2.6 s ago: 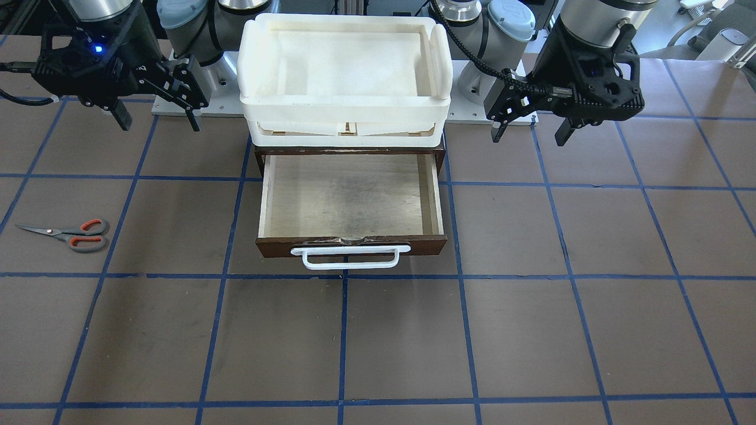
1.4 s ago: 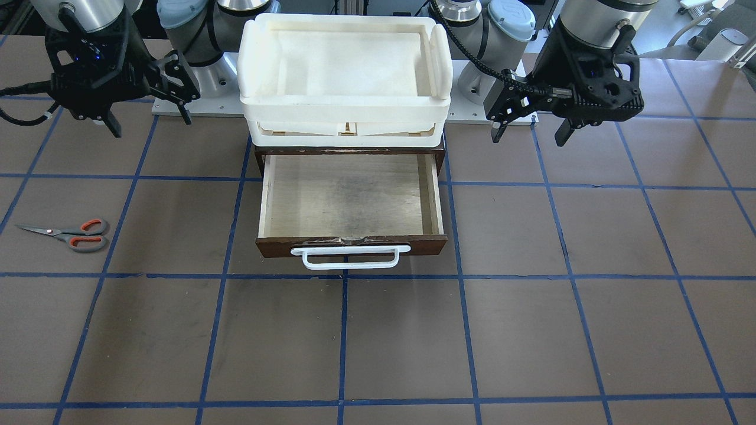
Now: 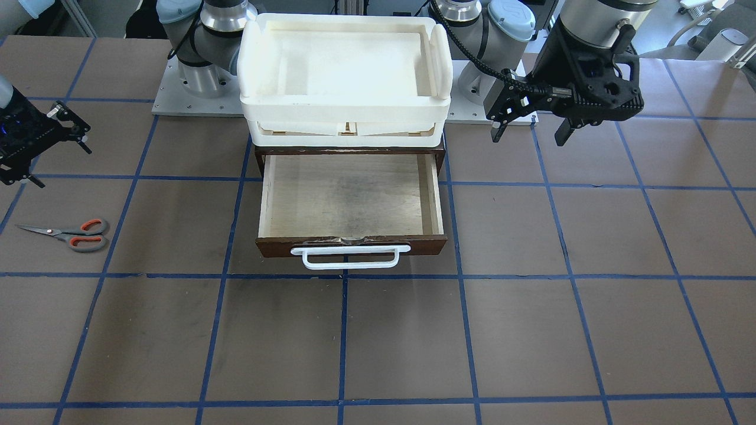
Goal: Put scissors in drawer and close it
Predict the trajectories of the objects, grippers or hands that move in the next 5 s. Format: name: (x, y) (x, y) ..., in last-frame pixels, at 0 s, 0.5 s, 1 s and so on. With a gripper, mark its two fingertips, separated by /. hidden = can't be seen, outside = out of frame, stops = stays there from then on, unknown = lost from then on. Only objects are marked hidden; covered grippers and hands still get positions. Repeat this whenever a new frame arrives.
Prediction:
scissors with orange-grey handles: (71, 234) (71, 234) (71, 234) (71, 234) (71, 234) (71, 234) (71, 233) (73, 229) (72, 228) (65, 225) (53, 218)
robot's right gripper: (88, 154)/(43, 185) (76, 181)/(39, 213) (78, 192)/(52, 227) (74, 207)/(54, 241) (73, 210)/(56, 244) (74, 212)/(59, 244) (74, 214)/(60, 244) (72, 219)/(62, 240) (68, 223)/(62, 237) (59, 224)/(54, 235) (48, 219)/(41, 231)

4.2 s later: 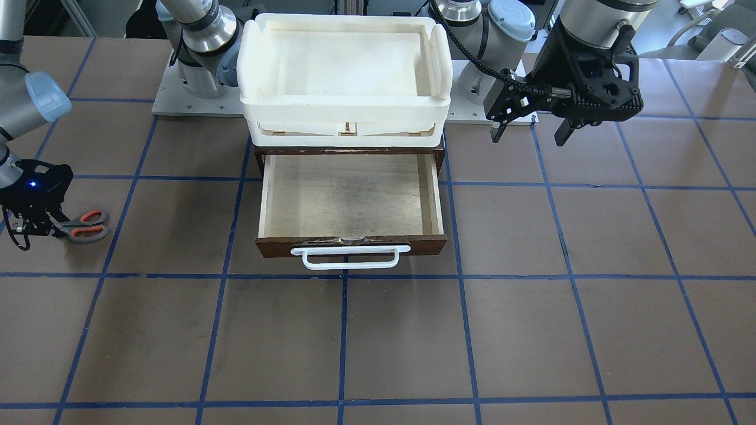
scissors with orange-grey handles: (71, 228) (59, 222) (49, 216) (49, 211) (74, 211) (131, 213) (204, 203) (278, 194) (332, 188) (350, 188) (354, 188)
robot's right gripper: (65, 224)/(59, 236) (54, 224)/(48, 235) (39, 212)/(32, 224) (27, 209)/(20, 223) (52, 206)/(47, 221) (119, 210)/(114, 226) (212, 202)/(208, 218) (280, 190)/(279, 205) (323, 184)/(324, 199) (339, 185)/(340, 199) (345, 185)/(346, 199)

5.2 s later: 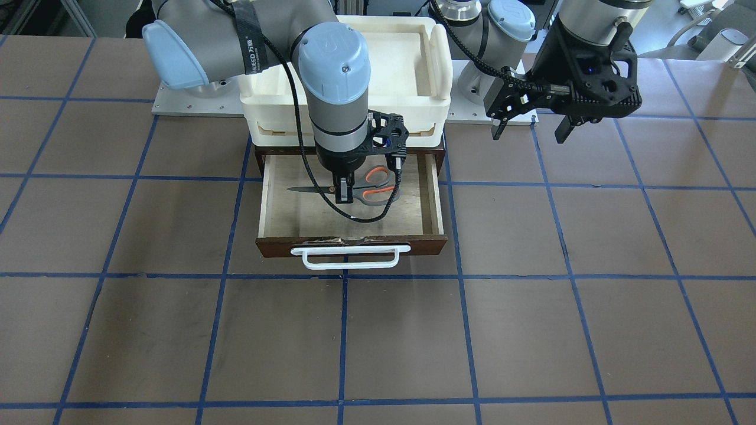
scissors with orange-grey handles: (356, 188) (356, 194) (357, 201) stops
robot's left gripper: (558, 137)/(499, 134) (561, 136)/(502, 134) (566, 138)/(506, 136) (568, 138)/(508, 136) (568, 139)/(508, 135) (572, 142)/(511, 137) (570, 149)/(509, 145) (555, 169)/(495, 166) (529, 216)/(467, 211) (490, 270)/(428, 262) (435, 303)/(380, 294)
robot's right gripper: (346, 185)/(346, 199) (347, 184)/(347, 198) (347, 181)/(348, 202) (347, 170)/(349, 212) (344, 172)/(343, 214) (287, 155)/(269, 198) (226, 130)/(182, 166) (227, 122)/(164, 142) (230, 119)/(164, 128) (228, 129)/(161, 129) (229, 133)/(165, 131)

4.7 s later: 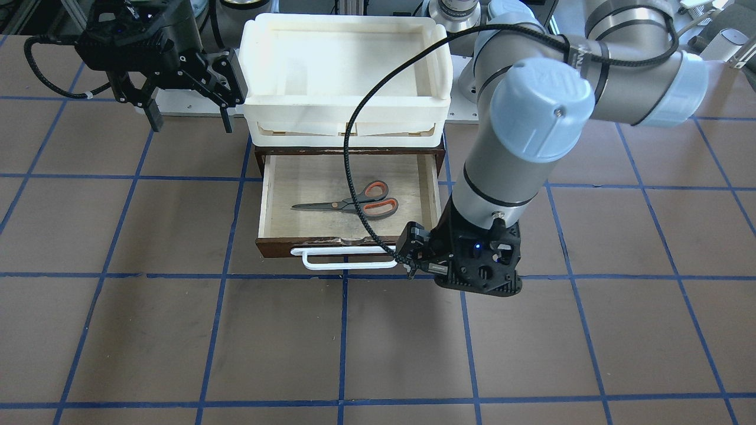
scissors with orange-grey handles: (356, 204) (356, 204) (356, 204) (356, 204) (356, 204) (356, 202) (356, 201) (357, 199) (356, 194) (356, 188) (356, 178)
wooden drawer with white handle: (351, 208) (351, 208) (351, 208) (351, 208) (351, 208) (351, 206) (352, 205) (352, 203) (351, 199) (351, 193) (352, 184)
robot's left gripper: (474, 282)/(414, 273) (423, 309)/(370, 300) (411, 306)/(361, 299) (410, 296)/(361, 289) (408, 290)/(360, 284) (410, 285)/(362, 279) (414, 278)/(366, 272) (416, 273)/(368, 267) (414, 268)/(365, 262) (414, 258)/(366, 252) (415, 248)/(367, 242)
robot's right gripper: (228, 130)/(163, 129) (230, 134)/(165, 132) (212, 140)/(147, 137) (194, 141)/(129, 137) (198, 130)/(133, 126) (206, 129)/(144, 127) stops

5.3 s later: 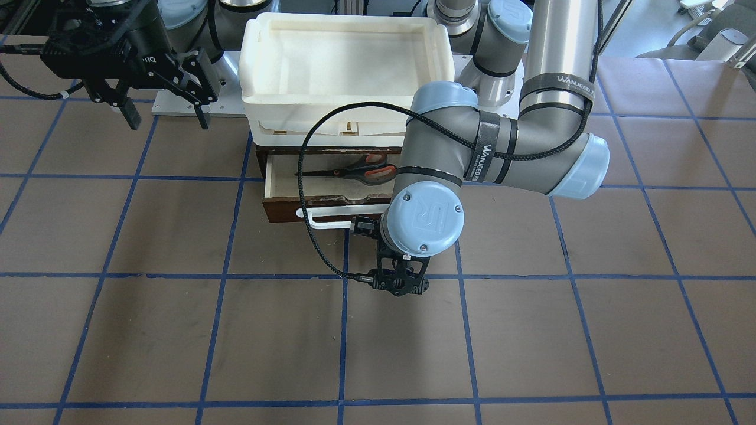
wooden drawer with white handle: (352, 178) (352, 170) (351, 164) (351, 162) (351, 161) (350, 158) (350, 155) stops
robot's left gripper: (418, 235)/(371, 230) (420, 224)/(374, 219) (423, 207)/(376, 202) (425, 196)/(379, 192) (427, 186)/(381, 183) (427, 182)/(382, 179) (429, 175)/(385, 173) (429, 170)/(385, 168) (430, 166)/(386, 164) (429, 162)/(384, 160) (428, 172)/(383, 170)

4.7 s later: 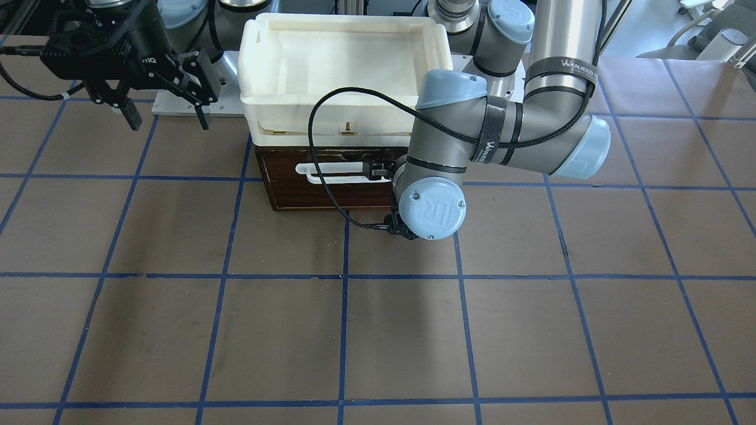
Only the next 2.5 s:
robot's left gripper: (428, 162)/(384, 161) (428, 179)/(383, 177) (466, 193)/(417, 192) (498, 165)/(443, 165) (517, 168)/(460, 169) (555, 159)/(496, 164)

